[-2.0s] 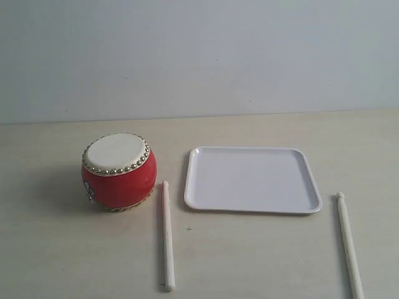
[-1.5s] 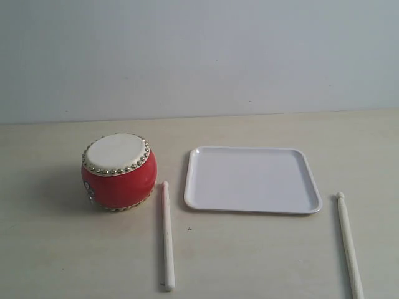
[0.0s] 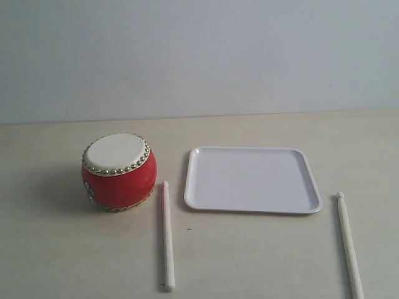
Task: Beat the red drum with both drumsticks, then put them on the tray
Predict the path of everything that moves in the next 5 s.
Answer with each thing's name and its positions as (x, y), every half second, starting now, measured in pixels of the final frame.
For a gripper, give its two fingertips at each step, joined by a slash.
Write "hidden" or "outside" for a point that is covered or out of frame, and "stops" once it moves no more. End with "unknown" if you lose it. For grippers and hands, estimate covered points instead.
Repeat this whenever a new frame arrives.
white wooden drumstick: (350, 249) (350, 249) (350, 249) (350, 249) (350, 249) (350, 249) (350, 249) (350, 249) (352, 247) (355, 244) (372, 246)
robot's left gripper: outside outside outside (50, 172)/(50, 171) (57, 173)/(58, 173) (52, 174)/(53, 174) (52, 173)/(53, 173) (52, 168)/(53, 168) (52, 168)/(53, 168) (52, 172)/(52, 172) (48, 189)/(48, 189)
robot's right gripper: outside outside outside outside (348, 242)/(380, 248) (334, 242)/(365, 248) (343, 253)/(373, 258) (340, 266)/(370, 271) (340, 270)/(367, 274) (350, 267)/(362, 269) outside

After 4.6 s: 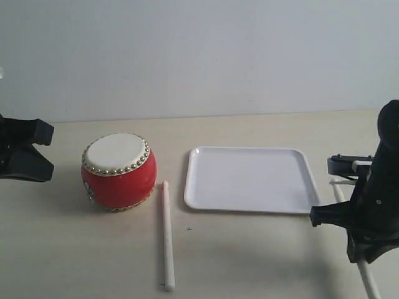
white wooden drumstick: (168, 235) (168, 235) (168, 235) (168, 235) (168, 235) (168, 235) (167, 235) (166, 235) (160, 206) (110, 176) (28, 194)
white wooden drumstick: (356, 243) (376, 246) (368, 233) (358, 221) (356, 220) (355, 220) (353, 221) (353, 221) (350, 225) (335, 220) (267, 166)
robot's left gripper: (50, 175)/(51, 175) (51, 192)/(51, 192) (133, 263)/(155, 259) (147, 237)/(170, 235) (159, 247)/(180, 244) (159, 256)/(180, 253) (159, 261)/(180, 258) (158, 262)/(177, 259) (160, 245)/(172, 246) (95, 206)/(108, 209) outside/(7, 230)
robot's right gripper: (350, 260)/(362, 261) outside (382, 272)/(395, 269) (359, 250)/(370, 247) (358, 249)/(369, 246) (358, 249)/(369, 246) (355, 248)/(366, 246) (355, 248)/(366, 246) (355, 250)/(366, 248) (337, 245)/(347, 243) (263, 182)/(273, 180)

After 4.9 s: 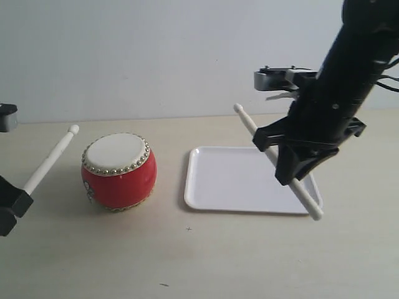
white wooden drumstick: (26, 192) (34, 201) (20, 198) (26, 193) (32, 188) (47, 211) (31, 161) (32, 149) (42, 166) (26, 146) (53, 167)
white wooden drumstick: (279, 162) (221, 183) (190, 166) (191, 149) (193, 132) (193, 129) (163, 189) (165, 163) (170, 157) (168, 192) (176, 157)
robot's left gripper: outside/(11, 229) (4, 234)/(15, 238) outside/(5, 232) outside/(6, 239) outside/(5, 232) (25, 242)/(34, 245) (9, 183)/(20, 185) (3, 180)/(13, 182) (36, 243)/(46, 244) outside (38, 232)/(47, 234)
robot's right gripper: (280, 183)/(290, 181) (223, 202)/(233, 199) (195, 186)/(204, 182) (161, 184)/(171, 180) (159, 224)/(169, 221) (194, 156)/(204, 154) (167, 199)/(177, 197) (155, 211)/(166, 208) (175, 160)/(185, 158) (161, 242)/(171, 240) (155, 170)/(166, 169)

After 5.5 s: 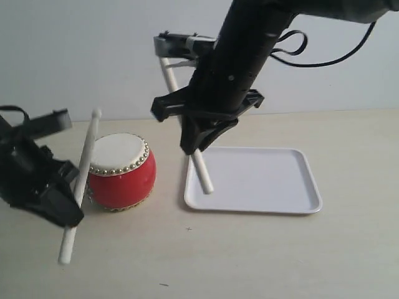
white wooden drumstick: (80, 188) (94, 123) (94, 129) (94, 129) (94, 128) (94, 127) stops
white wooden drumstick: (185, 123) (290, 178) (276, 157) (281, 153) (286, 149) (289, 160) (290, 170) (291, 172) (292, 172) (295, 171) (293, 194)
robot's left gripper: (70, 227)/(79, 227) (97, 167)/(106, 165) (96, 174)/(105, 172) (96, 174)/(105, 172) (96, 174)/(105, 172) (96, 172)/(105, 171) stops
robot's right gripper: (185, 150)/(195, 148) (288, 200)/(297, 200) (272, 176)/(280, 177) (292, 159)/(299, 158) (286, 174)/(294, 173) (287, 175)/(295, 175) (288, 190)/(296, 190) (290, 190)/(298, 190) (290, 190)/(299, 190) (295, 180)/(303, 180) (294, 205)/(302, 202)

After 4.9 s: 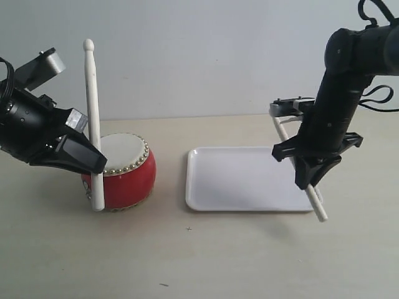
white wooden drumstick: (94, 125) (91, 123) (90, 119) (91, 119) (92, 120) (92, 119) (92, 119) (109, 128) (123, 183) (137, 210) (148, 210)
white wooden drumstick: (299, 168) (281, 230) (272, 248) (274, 163) (261, 163) (258, 169) (255, 181) (253, 184) stops
robot's left gripper: (97, 170)/(105, 168) (92, 164)/(100, 163) (93, 167)/(102, 166) (94, 167)/(102, 166) (95, 167)/(103, 166) (95, 167)/(103, 166) (95, 166)/(103, 165) (104, 157)/(112, 154) (133, 241)/(141, 236) (153, 262)/(160, 259) (175, 260)/(181, 256)
robot's right gripper: (299, 188)/(307, 186) (291, 273)/(298, 267) (290, 276)/(296, 268) (298, 182)/(301, 175) (276, 182)/(279, 176) (274, 185)/(278, 178) (272, 189)/(278, 178) (302, 141)/(303, 141) (300, 158)/(300, 158) (237, 156)/(245, 158) (185, 182)/(198, 183)

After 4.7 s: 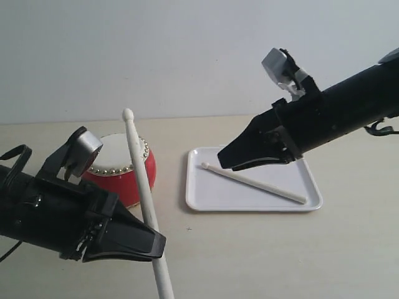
white wooden drumstick: (148, 208) (149, 212) (150, 216) (147, 216) (144, 214) (143, 214) (143, 214) (143, 211) (142, 209) (142, 207) (145, 206)
robot's left gripper: (160, 254)/(167, 251) (181, 257)/(186, 252) (182, 261)/(187, 257) (173, 261)/(177, 258) (168, 257)/(172, 254) (167, 260)/(171, 258) (166, 262)/(170, 260) (167, 259)/(170, 257) (167, 258)/(170, 256) (166, 258)/(171, 255) (160, 265)/(173, 261)
robot's right gripper: (216, 163)/(227, 167) (172, 184)/(187, 184) (150, 197)/(166, 194) (157, 182)/(172, 179) (150, 203)/(164, 199) (140, 208)/(157, 200) (132, 211)/(151, 203) (125, 216)/(145, 206) (126, 209)/(132, 207) (125, 210)/(132, 207) (130, 209)/(135, 207)

